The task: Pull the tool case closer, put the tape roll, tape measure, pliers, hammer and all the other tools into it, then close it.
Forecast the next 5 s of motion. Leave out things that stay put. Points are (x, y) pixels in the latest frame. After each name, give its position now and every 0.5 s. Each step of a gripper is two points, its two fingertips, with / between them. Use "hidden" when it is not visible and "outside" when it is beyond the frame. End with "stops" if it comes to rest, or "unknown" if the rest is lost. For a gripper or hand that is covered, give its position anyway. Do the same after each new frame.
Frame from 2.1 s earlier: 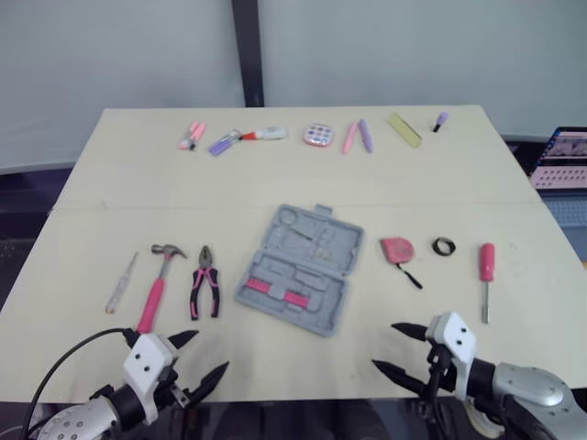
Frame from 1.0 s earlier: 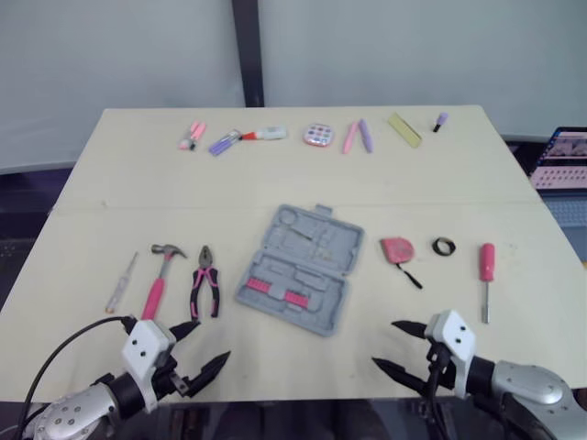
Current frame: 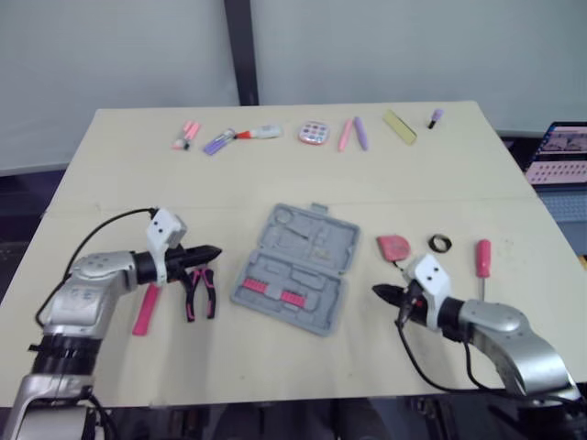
grey tool case: (295, 269) (294, 269) (293, 269) (293, 269) (294, 269) (296, 277) (297, 295) (297, 313) (297, 329) (298, 334) (299, 339)
left gripper: (220, 248)/(222, 251) (236, 250)/(238, 253) (247, 251)/(249, 254) (252, 248)/(254, 250) (258, 246)/(260, 248) (259, 257)/(260, 259) (254, 277)/(256, 280) (249, 297)/(251, 300) (245, 315)/(247, 318) (245, 324)/(246, 327) (242, 333)/(244, 336)
right gripper: (373, 286)/(371, 289) (364, 280)/(362, 282) (356, 275)/(354, 278) (349, 276)/(348, 278) (346, 280)/(344, 282) (347, 281)/(346, 284) (346, 296)/(345, 298) (345, 310)/(344, 312) (344, 321)/(343, 324) (345, 325)/(344, 328) (346, 330)/(345, 332)

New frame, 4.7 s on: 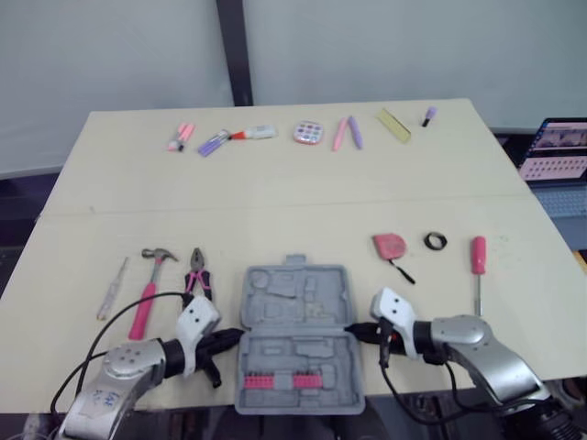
grey tool case: (299, 337) (299, 340) (299, 343) (300, 345) (301, 346) stops
left gripper: (243, 330)/(245, 333) (241, 335)/(243, 338) (240, 339)/(242, 342) (243, 338)/(245, 341) (246, 337)/(247, 340) (246, 337)/(248, 340) (245, 339)/(247, 341) (244, 340)/(246, 343) (206, 342)/(218, 362) (174, 345)/(195, 380) (180, 342)/(202, 386)
right gripper: (345, 327)/(344, 330) (346, 331)/(345, 334) (348, 335)/(347, 338) (348, 336)/(348, 339) (349, 337)/(348, 340) (350, 337)/(350, 340) (352, 337)/(351, 340) (354, 337)/(353, 340) (380, 336)/(375, 356) (401, 334)/(393, 369) (406, 324)/(396, 363)

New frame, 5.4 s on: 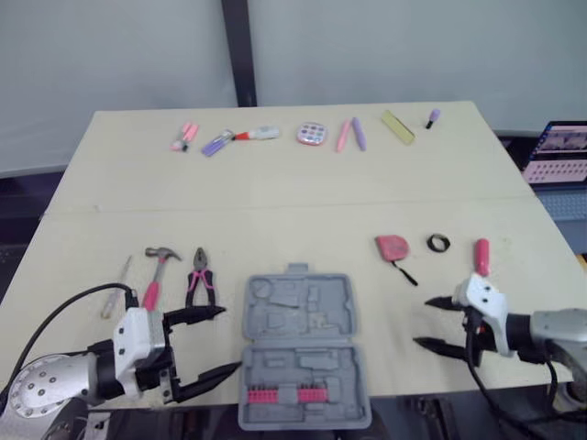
black tape roll: (438, 243) (438, 243) (437, 242) (436, 242) (435, 241) (435, 243) (398, 249) (316, 262) (275, 279) (257, 286) (252, 288)
left gripper: (227, 309)/(243, 362) (238, 305)/(256, 354) (236, 305)/(256, 352) (235, 304)/(257, 350) (235, 304)/(257, 351) (230, 304)/(252, 350) (205, 309)/(230, 351) (173, 323)/(198, 362) (178, 325)/(200, 366) (179, 323)/(204, 363) (182, 322)/(208, 362)
right gripper: (424, 302)/(412, 339) (442, 241)/(427, 269) (437, 238)/(423, 266) (433, 235)/(419, 262) (430, 236)/(419, 256) (430, 242)/(425, 250) (395, 250)/(391, 257) (315, 265)/(311, 272) (273, 281)/(269, 289) (256, 287)/(251, 294) (250, 289)/(246, 296)

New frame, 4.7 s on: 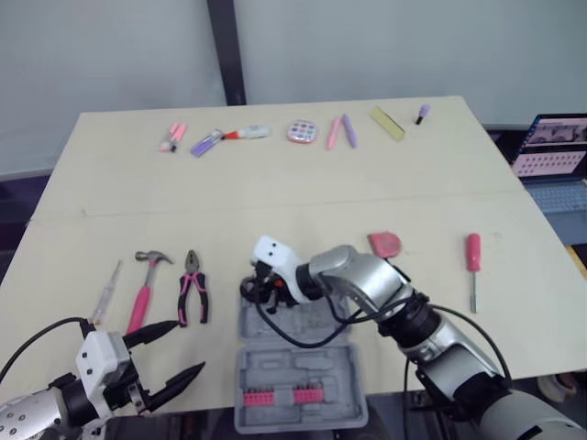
left gripper: (180, 322)/(205, 361) (182, 323)/(208, 363) (181, 327)/(206, 368) (180, 328)/(205, 368) (181, 330)/(205, 370) (183, 328)/(208, 368) (185, 325)/(211, 366) (185, 325)/(212, 366) (186, 326)/(212, 366) (182, 334)/(206, 375) (178, 342)/(200, 385)
right gripper: (249, 289)/(245, 296) (250, 289)/(246, 297) (249, 291)/(245, 299) (249, 282)/(236, 313) (246, 293)/(243, 298) (247, 294)/(244, 298) (248, 294)/(245, 298) (249, 297)/(247, 301) (248, 292)/(243, 301) (319, 312)/(310, 331) (389, 332)/(377, 362)

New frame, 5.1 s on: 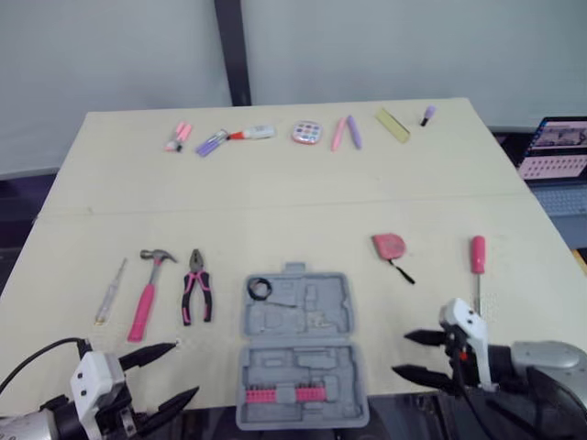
pink tape measure: (389, 247) (390, 247) (391, 248) (392, 248) (387, 247) (388, 247) (389, 252) (399, 289) (401, 322) (399, 340) (399, 342)
left gripper: (177, 344)/(199, 387) (193, 327)/(213, 374) (210, 311)/(227, 360) (223, 298)/(242, 345) (227, 293)/(249, 339) (223, 301)/(245, 346) (223, 302)/(245, 347) (228, 312)/(247, 361) (232, 320)/(247, 373) (237, 326)/(248, 383) (239, 328)/(251, 384)
right gripper: (404, 335)/(391, 368) (418, 316)/(396, 343) (427, 294)/(398, 314) (416, 265)/(384, 278) (398, 257)/(371, 270) (387, 261)/(382, 266) (393, 266)/(388, 269) (405, 305)/(401, 308) (404, 341)/(399, 344) (398, 360)/(393, 364) (397, 362)/(392, 366)

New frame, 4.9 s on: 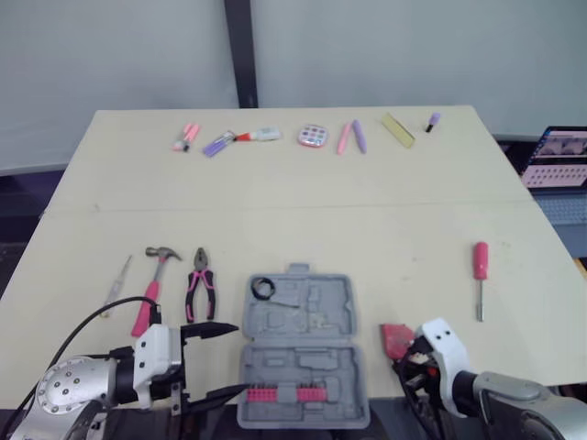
left gripper: (239, 328)/(251, 384) (239, 327)/(250, 382) (240, 330)/(250, 386) (244, 335)/(251, 394) (248, 338)/(252, 401) (248, 335)/(252, 399) stops
right gripper: (397, 361)/(393, 365) (394, 364)/(389, 369) (395, 355)/(371, 379) (417, 368)/(393, 400) (436, 378)/(420, 413) (422, 348)/(417, 389) (408, 324)/(413, 369) (399, 321)/(404, 364) (396, 321)/(401, 364) (395, 320)/(398, 360) (393, 320)/(395, 356)

